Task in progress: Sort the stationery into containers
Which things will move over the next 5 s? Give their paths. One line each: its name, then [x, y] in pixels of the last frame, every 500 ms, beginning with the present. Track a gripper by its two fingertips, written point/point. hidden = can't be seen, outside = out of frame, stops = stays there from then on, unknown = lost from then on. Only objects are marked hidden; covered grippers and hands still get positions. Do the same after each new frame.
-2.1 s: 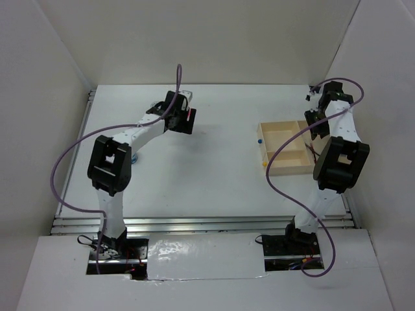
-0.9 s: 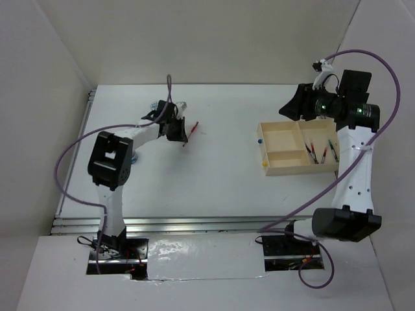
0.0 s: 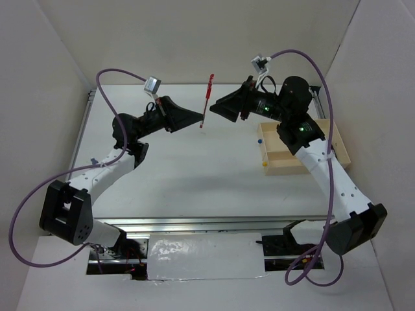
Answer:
red pen: [207, 101] [206, 104] [256, 118] [308, 133] [323, 144] [320, 152] stops
robot's left gripper: [202, 116]/[202, 116] [202, 118]/[202, 118] [190, 109]/[198, 109] [130, 111]/[151, 112] [92, 124]/[114, 120] [65, 130]/[88, 126] [76, 152]/[92, 149] [88, 162]/[101, 160] [88, 160]/[100, 159] [91, 159]/[97, 159] [93, 158]/[98, 158]
robot's right gripper: [210, 106]/[216, 101] [200, 100]/[204, 97] [255, 87]/[255, 87] [325, 122]/[326, 121] [318, 139]/[319, 139] [313, 146]/[324, 144] [305, 132]/[316, 130] [296, 139]/[307, 137] [294, 141]/[305, 140] [294, 141]/[304, 140] [290, 142]/[302, 140]

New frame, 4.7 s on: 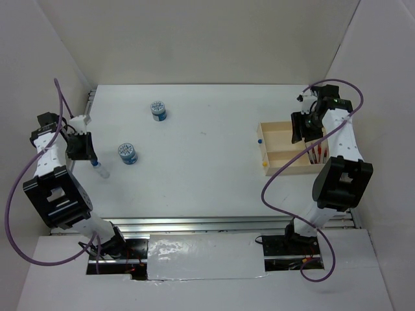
clear bottle with blue cap: [100, 168] [102, 168] [121, 151] [161, 143] [174, 146] [176, 145] [196, 142] hidden hidden hidden [283, 162]
robot's left gripper: [92, 159]/[97, 158] [94, 159]/[98, 159] [113, 140]/[117, 140] [149, 130]/[152, 132] [161, 134]/[163, 135] [163, 134]/[165, 135] [155, 130]/[166, 137] [152, 133]/[165, 140] [146, 136]/[161, 143] [143, 137]/[160, 143] [126, 134]/[147, 136]
robot's right gripper: [292, 142]/[304, 141] [286, 139]/[301, 137] [260, 126]/[277, 117] [197, 136]/[204, 117] [170, 146]/[175, 125] [165, 147]/[167, 137] [205, 147]/[206, 139] [274, 152]/[274, 143] [278, 154]/[278, 147] [283, 158]/[283, 151] [283, 164]/[283, 154]

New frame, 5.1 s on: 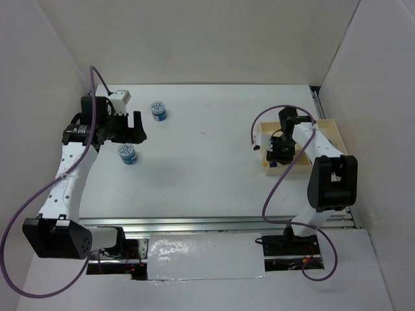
blue jar with patterned lid: [128, 154] [128, 154] [128, 154] [132, 153] [162, 151] [193, 148] [210, 147] [210, 147] [210, 147] [210, 146] [212, 143]
robot's left gripper: [125, 134]/[146, 136] [119, 140]/[140, 142] [114, 145]/[135, 146] [117, 153]/[135, 153] [154, 142]/[168, 148] [203, 140]/[214, 150] [194, 130]/[210, 139] [132, 126]/[150, 127] [125, 134]/[143, 132] stops
robot's right gripper: [283, 164]/[283, 153] [277, 133]/[282, 118] [271, 130]/[283, 111] [273, 129]/[287, 112] [270, 128]/[285, 113] [266, 124]/[284, 114] [252, 124]/[270, 114] [213, 137]/[226, 126] [205, 149]/[218, 138] [206, 151]/[218, 140] [207, 150]/[216, 142]

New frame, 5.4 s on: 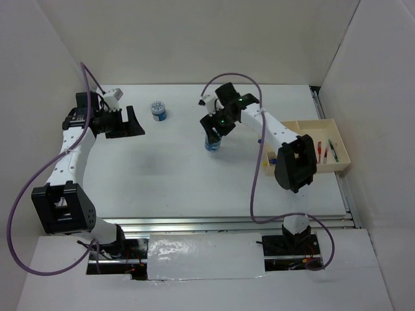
blue jar with patterned lid: [213, 141] [263, 129] [280, 131] [275, 139] [273, 142] [272, 143] [272, 143] [272, 143] [272, 143] [272, 143] hidden
blue jar with patterned lid: [158, 111] [158, 111] [158, 111] [158, 111] [158, 111] [158, 111] [158, 111] [158, 111] [164, 113] [185, 134] [210, 172]
robot's left gripper: [127, 134]/[144, 132] [131, 133]/[148, 132] [132, 134]/[149, 132] [132, 134]/[150, 133] [132, 134]/[150, 132] [135, 99]/[153, 100] [149, 110]/[166, 111] [151, 113]/[168, 115] [155, 109]/[168, 111] [181, 126]/[193, 134] [206, 165]/[215, 176]
robot's right gripper: [211, 143]/[220, 135] [270, 120]/[283, 115] [277, 130]/[289, 127] [270, 142]/[281, 139] [265, 145]/[279, 140] [268, 135]/[284, 129] [271, 129]/[289, 124] [272, 130]/[289, 125] [272, 131]/[288, 126] [267, 131]/[284, 125] [265, 151]/[281, 143]

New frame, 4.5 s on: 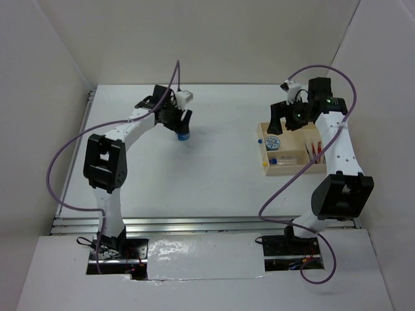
blue jar with patterned lid: [182, 131] [209, 171] [218, 174] [218, 174] [218, 174] [218, 174] [222, 170] [268, 122] [285, 119] [286, 128] [286, 131]
robot's left gripper: [177, 125]/[189, 132] [206, 164]/[215, 175] [211, 164]/[223, 178] [172, 115]/[188, 128] [148, 136]/[165, 142] [148, 134]/[165, 140] [148, 134]/[165, 140] [153, 134]/[170, 139] stops
robot's right gripper: [268, 131]/[284, 126] [265, 149]/[281, 141] [265, 159]/[282, 150] [238, 171]/[250, 157] [217, 177]/[229, 164] [211, 179]/[224, 166] [213, 176]/[222, 166] [259, 118]/[273, 111] [281, 117]/[295, 113] [280, 126]/[294, 123] [279, 129]/[295, 125]

